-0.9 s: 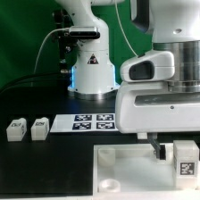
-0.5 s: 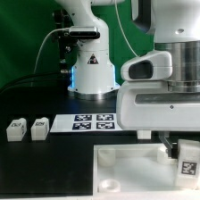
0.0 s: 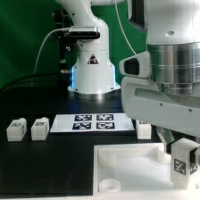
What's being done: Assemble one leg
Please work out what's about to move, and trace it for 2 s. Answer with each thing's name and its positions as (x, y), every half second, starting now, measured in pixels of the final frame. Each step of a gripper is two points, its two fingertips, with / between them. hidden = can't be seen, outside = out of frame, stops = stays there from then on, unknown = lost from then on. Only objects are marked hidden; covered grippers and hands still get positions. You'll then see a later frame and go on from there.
white table leg with tags: (185, 165) (186, 164) (180, 165) (169, 163) (169, 163)
white square tabletop: (146, 170) (146, 166) (139, 163) (131, 170) (131, 170)
robot gripper: (171, 151)/(194, 158) (182, 148)/(187, 161) (175, 147)/(178, 164) (172, 141)/(179, 168) (177, 124)/(186, 149)

